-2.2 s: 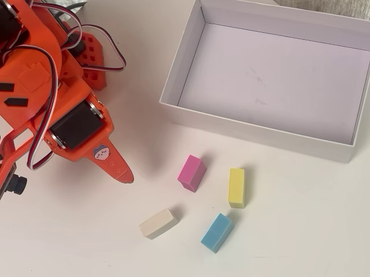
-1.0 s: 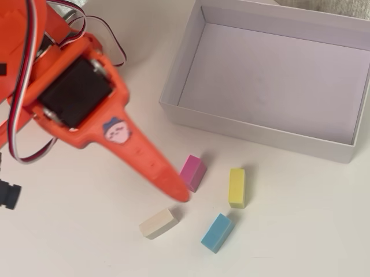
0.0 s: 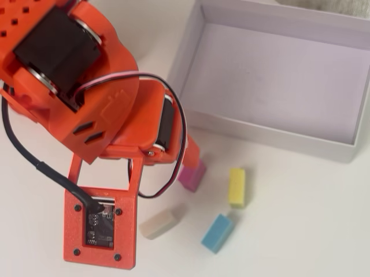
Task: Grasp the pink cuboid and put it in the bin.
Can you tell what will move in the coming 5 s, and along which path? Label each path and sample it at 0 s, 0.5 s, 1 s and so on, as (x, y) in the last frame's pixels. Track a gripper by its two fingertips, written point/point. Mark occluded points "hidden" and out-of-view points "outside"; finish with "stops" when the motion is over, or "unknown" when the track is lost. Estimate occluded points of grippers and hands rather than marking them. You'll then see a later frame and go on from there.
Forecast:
pink cuboid: (192, 173) (192, 173) (192, 173) (191, 173) (195, 162) (208, 119) (212, 66) hidden (212, 55) stops
orange gripper: (195, 167)/(149, 162) (199, 170)/(158, 165) (202, 173)/(167, 169) (203, 175)/(174, 171) (208, 164)/(183, 161) (238, 119)/(204, 120) (264, 65)/(221, 72) (339, 58)/(300, 94) (227, 154)/(206, 166) (177, 175)/(161, 172) (167, 173)/(155, 169)

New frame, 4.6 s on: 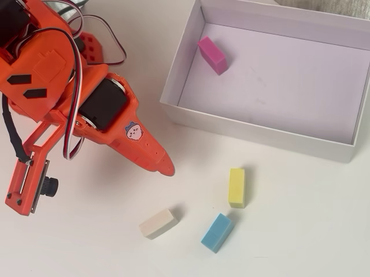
orange gripper: (172, 174)/(157, 170) (166, 172)/(155, 169) (159, 170)/(153, 169) (154, 168)/(151, 168) stops

